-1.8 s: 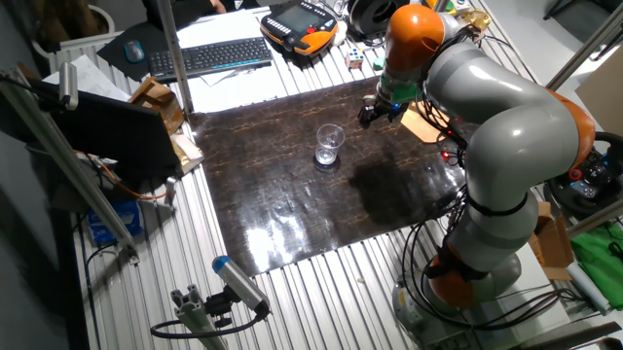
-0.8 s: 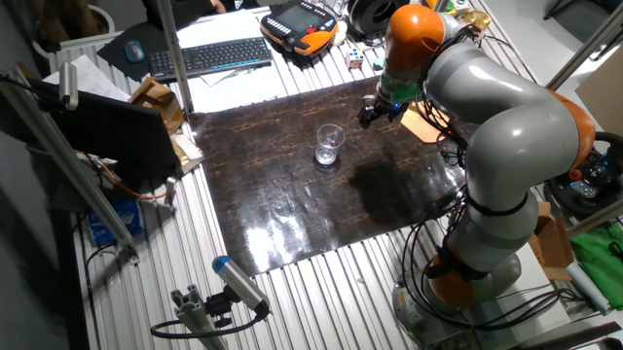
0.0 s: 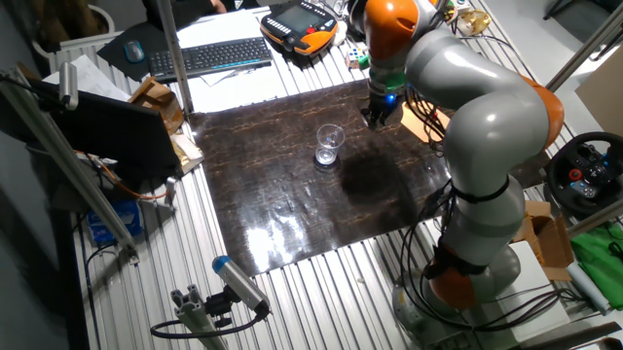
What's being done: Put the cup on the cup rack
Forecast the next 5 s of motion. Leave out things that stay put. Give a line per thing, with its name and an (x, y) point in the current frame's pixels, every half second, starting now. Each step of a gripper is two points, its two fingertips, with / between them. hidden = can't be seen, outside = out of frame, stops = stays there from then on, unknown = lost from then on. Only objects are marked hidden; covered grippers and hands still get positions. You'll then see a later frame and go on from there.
gripper: (371, 128)/(380, 123) (375, 126)/(375, 126) (375, 126)/(375, 126) (375, 126)/(375, 126) (375, 126)/(375, 126) (375, 126)/(375, 126) (363, 131)/(365, 130) (376, 129)/(376, 129) (376, 129)/(376, 129) (375, 128)/(375, 128) (359, 120)/(359, 120)

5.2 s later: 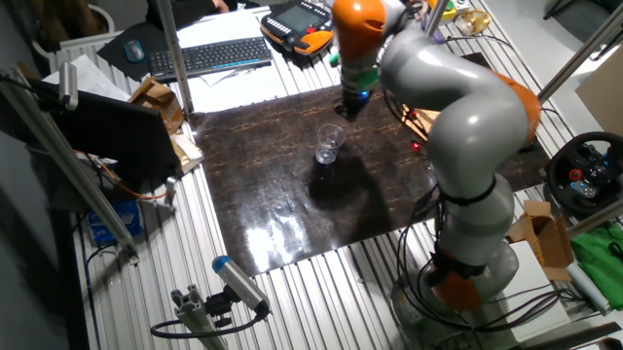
clear plastic cup: (329, 144) (329, 144) (329, 144) (329, 144) (329, 144) (327, 145) (325, 146) (335, 144) (348, 139) (359, 136) (357, 136)
gripper: (350, 119)/(350, 119) (332, 119)/(332, 119) (325, 122)/(330, 118) (323, 126)/(329, 121) (326, 129)/(332, 124) (327, 131)/(332, 126) (329, 129)/(330, 129) (334, 125)/(335, 125) (347, 121)/(348, 120) (364, 122)/(365, 121) (362, 121)/(362, 121)

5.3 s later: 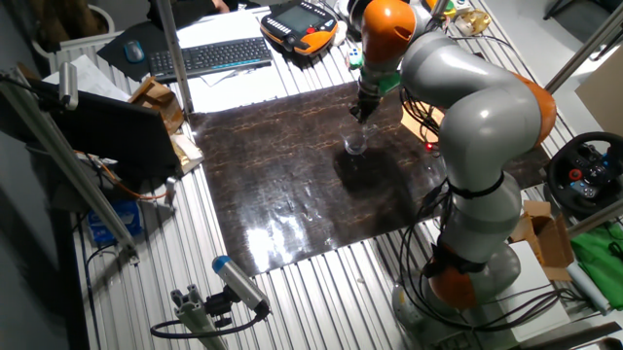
gripper: (360, 121)/(361, 120) (353, 123)/(353, 123) (350, 125)/(350, 125) (349, 125)/(350, 125) (349, 126)/(351, 124) (350, 124)/(354, 121) (350, 123)/(354, 120) (355, 121)/(358, 120) (358, 123)/(360, 122) (358, 127)/(362, 126) (356, 128)/(360, 128)

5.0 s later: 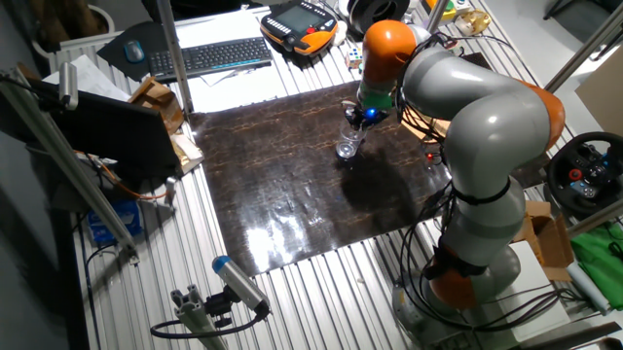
gripper: (356, 128)/(360, 128) (355, 128)/(361, 129) (358, 131)/(364, 133) (359, 134)/(365, 137) (358, 135)/(364, 139) (357, 136)/(363, 140) (356, 140)/(357, 140) (355, 138)/(356, 138) (356, 131)/(357, 132) (354, 127)/(354, 128) (351, 126)/(351, 126)

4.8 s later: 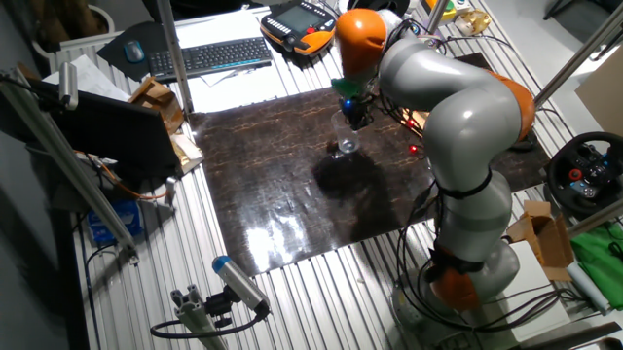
clear plastic cup: (345, 131) (343, 130) (346, 130) (348, 130) (348, 130) (347, 130) (345, 131) (344, 131) (345, 131) (345, 131) (358, 130)
gripper: (352, 126)/(352, 127) (349, 124)/(350, 125) (352, 123)/(352, 124) (357, 122)/(358, 123) (358, 122)/(358, 123) (351, 124)/(351, 125) (351, 124)/(351, 125) (350, 124)/(351, 125) (351, 124)/(351, 125) (351, 124)/(352, 124) (364, 124)/(365, 124)

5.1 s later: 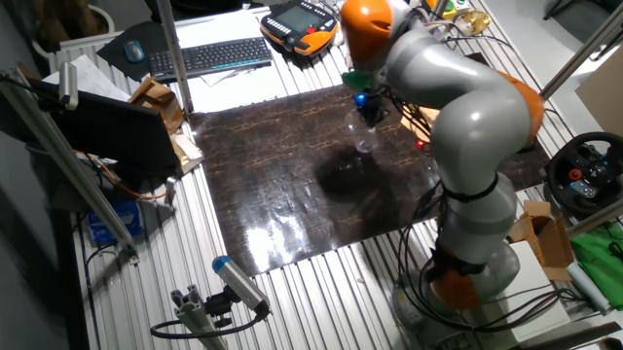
clear plastic cup: (361, 130) (379, 127) (393, 126) (407, 123) (406, 118) (403, 115) (405, 115) (413, 117) (425, 120) (433, 122) (440, 122)
gripper: (368, 123)/(368, 124) (385, 118)/(385, 119) (401, 118)/(402, 119) (416, 117)/(417, 117) (411, 108)/(412, 108) (409, 106)/(410, 107) (409, 106)/(410, 107) (416, 108)/(417, 109) (428, 113)/(429, 113) (439, 112)/(440, 112) (446, 110)/(447, 111)

